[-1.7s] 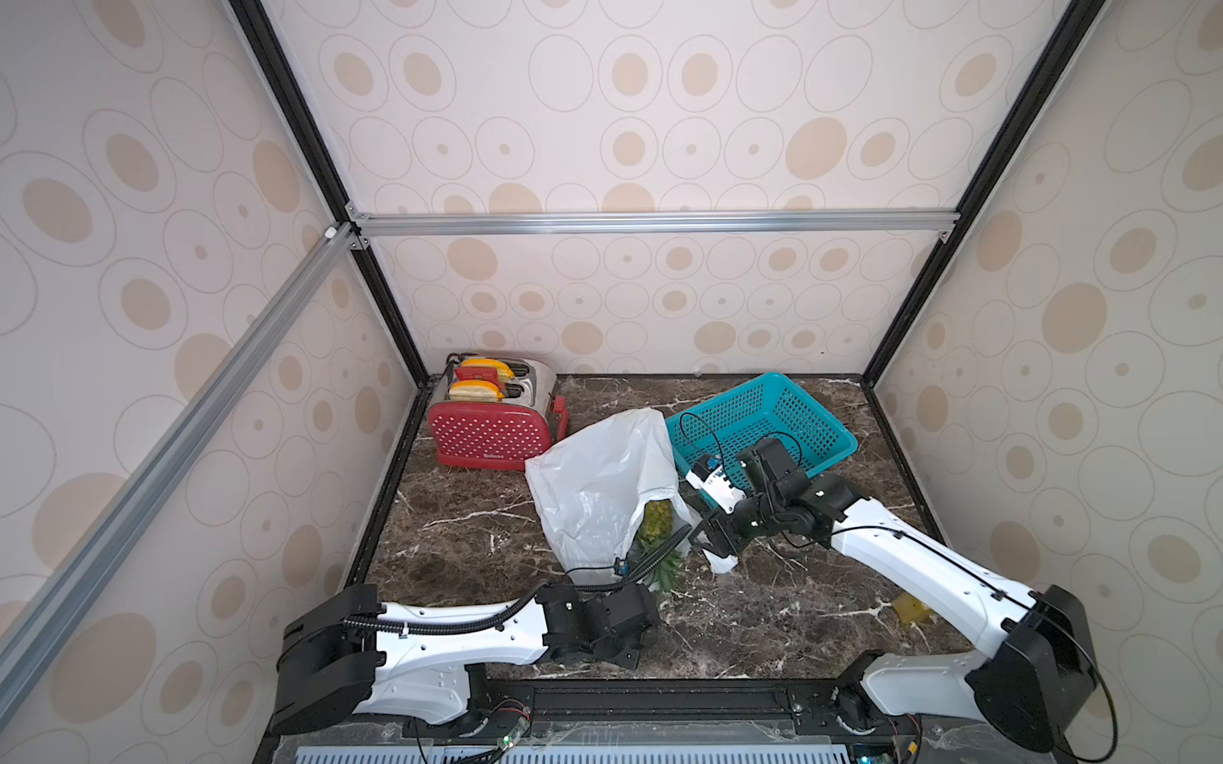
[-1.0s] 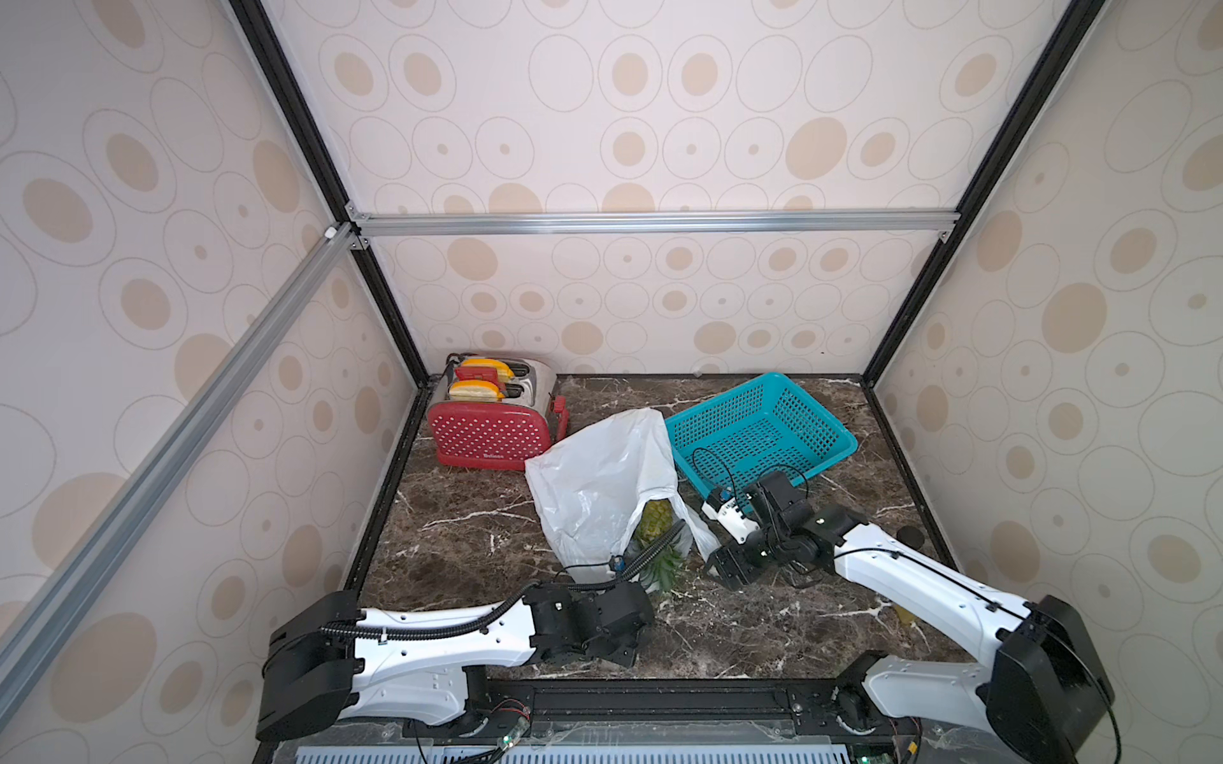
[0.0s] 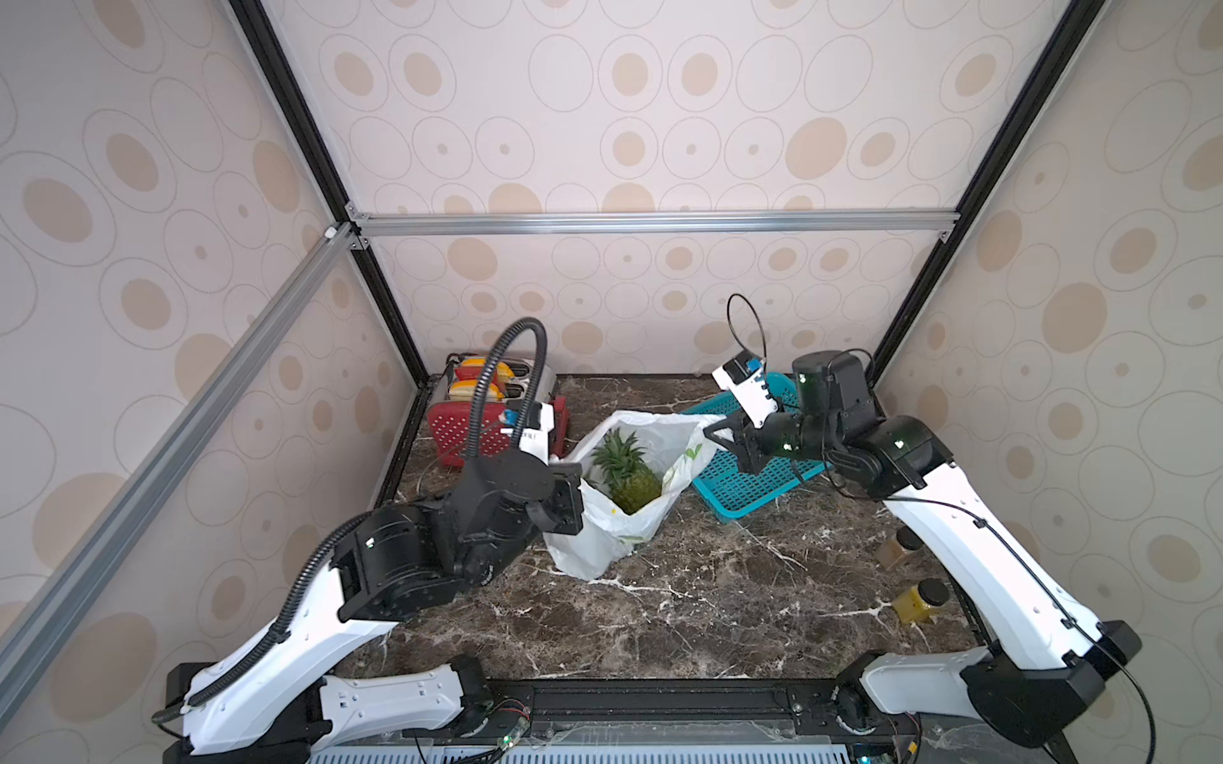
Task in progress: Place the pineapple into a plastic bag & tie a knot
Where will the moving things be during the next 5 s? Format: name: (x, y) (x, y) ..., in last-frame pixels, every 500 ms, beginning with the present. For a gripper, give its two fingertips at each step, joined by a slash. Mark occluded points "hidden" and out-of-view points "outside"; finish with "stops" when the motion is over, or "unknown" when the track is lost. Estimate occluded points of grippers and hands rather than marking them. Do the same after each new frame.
white plastic bag: (623, 491) (629, 512) (629, 512) (628, 508) (627, 504) (625, 502) (623, 502) (619, 487) (616, 466) stops
small pineapple: (627, 476) (641, 498) (639, 503) (632, 504) (626, 504) (623, 504) (619, 502) (622, 487) (627, 464) (634, 455) (638, 461)
small pineapple: hidden (598, 514) (601, 514) (605, 514) (607, 514) (606, 512) (602, 510) (600, 498) (601, 478) (600, 467) (595, 469)
robot's left gripper: (577, 467)/(577, 467) (540, 436)/(540, 436) (589, 418)/(589, 418) (602, 447)/(603, 447) (600, 457)/(600, 457) (601, 463)/(602, 464) (589, 457)/(590, 457) (573, 390)/(573, 390) (580, 428)/(580, 428) (582, 418)/(587, 419) (554, 436)/(599, 462)
robot's right gripper: (707, 430)/(707, 430) (701, 420)/(701, 419) (709, 451)/(710, 450) (752, 505)/(772, 458) (680, 453)/(695, 408) (617, 413)/(631, 373) (612, 390)/(612, 389) (640, 363)/(640, 362) (661, 417)/(662, 417) (673, 421)/(674, 421) (681, 425)/(681, 425)

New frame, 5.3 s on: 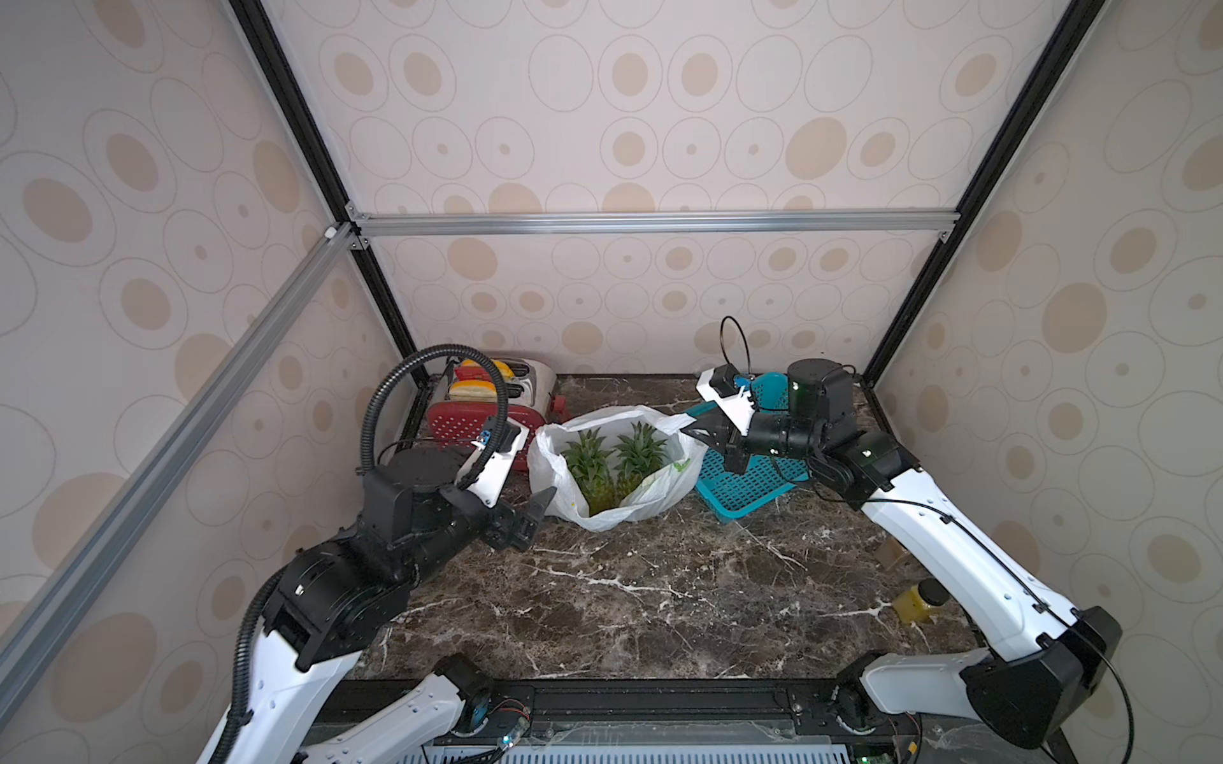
robot's left gripper: (498, 454)/(554, 489) (514, 429)/(561, 473) (525, 457)/(563, 508) (548, 418)/(585, 467) (561, 445)/(592, 492) (576, 448)/(584, 461) (610, 449)/(610, 449) (624, 455)/(625, 457) (608, 448)/(621, 474) (598, 465)/(601, 471) (602, 455)/(612, 473)
robot's right gripper: (682, 426)/(682, 425) (691, 427)/(691, 427) (685, 424)/(686, 424) (685, 428)/(685, 427) (685, 428)/(685, 428) (683, 437)/(684, 437) (650, 445)/(650, 445) (619, 442)/(619, 441) (619, 438)/(619, 438) (619, 441)/(619, 441) (608, 450)/(608, 450)

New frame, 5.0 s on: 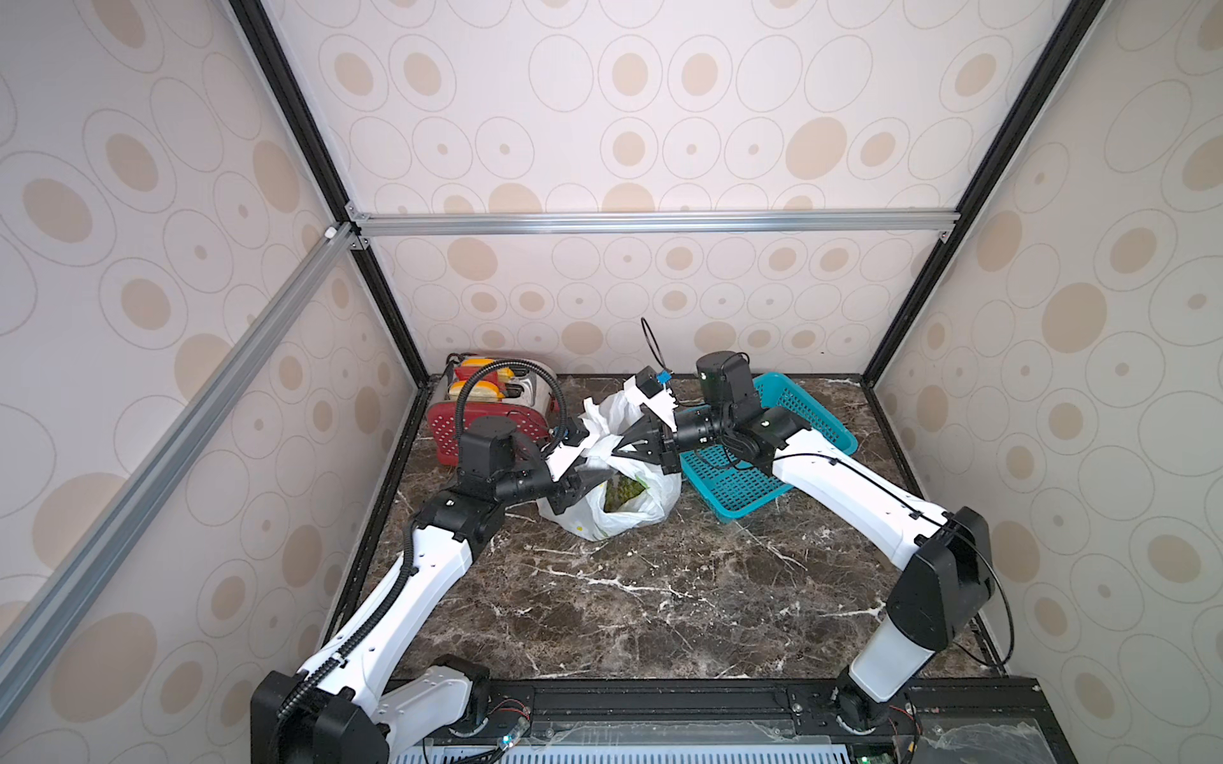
robot's left gripper: (602, 455)/(612, 473) (602, 452)/(615, 477) (610, 463)/(611, 465) (613, 465)/(614, 468) (621, 462)/(622, 465) (622, 465)/(623, 469) (619, 465)/(621, 471) (616, 454)/(625, 480) (618, 449)/(629, 491) (632, 461)/(645, 518) (656, 461)/(658, 470)
robot's right gripper: (608, 450)/(608, 450) (607, 453)/(607, 452) (611, 460)/(611, 451) (631, 437)/(638, 420) (598, 426)/(609, 418) (593, 431)/(593, 431) (626, 440)/(626, 440) stops

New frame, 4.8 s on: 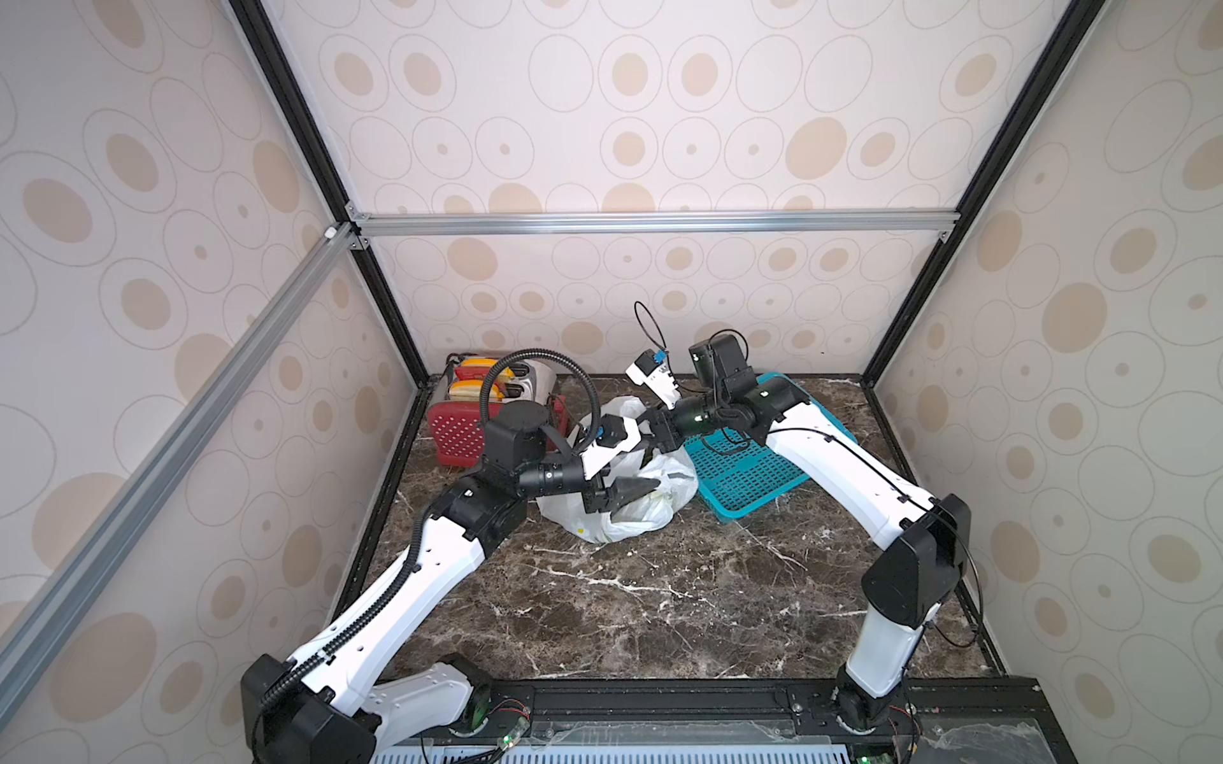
robot's left gripper: (648, 448)/(658, 483) (644, 462)/(644, 463) (636, 459)/(636, 460) (637, 457)/(638, 458) (639, 456)/(640, 456) (638, 463)/(638, 464) (643, 462)/(643, 463) (645, 464)/(646, 464) (632, 463)/(634, 466) (595, 433)/(628, 477) (609, 421)/(635, 457)
robot's right gripper: (623, 436)/(623, 435) (628, 433)/(628, 432) (650, 416)/(650, 416) (661, 475)/(662, 475) (652, 509)/(652, 509) (664, 498)/(664, 498) (669, 479)/(669, 479) (653, 451)/(654, 451) (635, 454)/(635, 454) stops

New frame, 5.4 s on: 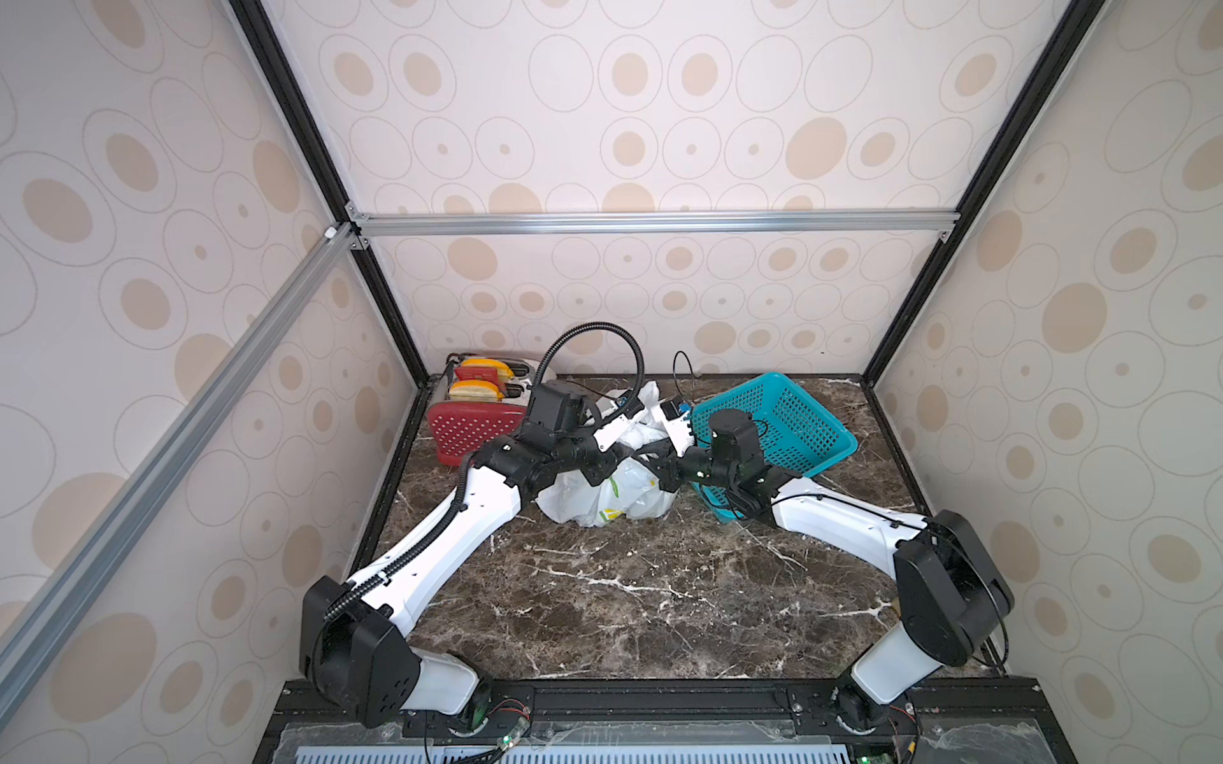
robot's left gripper: (620, 436)/(631, 451) (632, 438)/(632, 439) (634, 438)/(634, 438) (634, 438)/(634, 438) (634, 439)/(634, 439) (632, 442)/(632, 442) (630, 444)/(630, 445) (575, 431)/(604, 469) (618, 480)/(626, 496) (625, 488)/(644, 523) (593, 399)/(630, 409)
robot's right gripper: (633, 453)/(633, 453) (635, 462)/(648, 449) (679, 433)/(693, 432) (662, 409)/(669, 439) (674, 410)/(679, 444) (645, 423)/(649, 454) (629, 427)/(629, 429) stops

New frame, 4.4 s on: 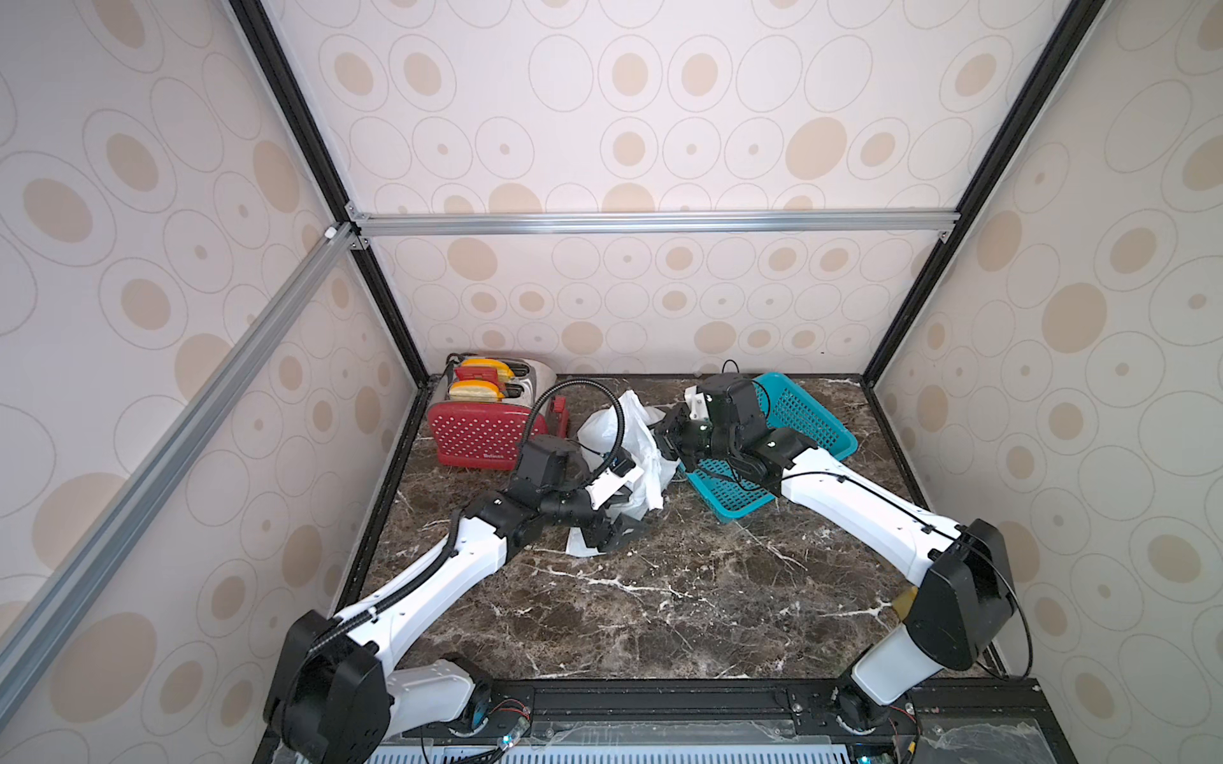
robot's left gripper: (635, 498)/(649, 529) (594, 416)/(629, 431) (602, 412)/(641, 413) (617, 423)/(617, 423) (609, 441)/(609, 441) (612, 441)/(624, 443) (622, 455)/(640, 460) (586, 457)/(610, 470) (613, 447)/(628, 460) (624, 445)/(638, 459) (616, 453)/(627, 465)
robot's right gripper: (639, 433)/(639, 434) (635, 433)/(635, 433) (633, 436)/(634, 437) (635, 444)/(636, 444) (628, 440)/(628, 440) (614, 426)/(614, 426) (623, 426)/(623, 427) (626, 433)/(626, 433) stops

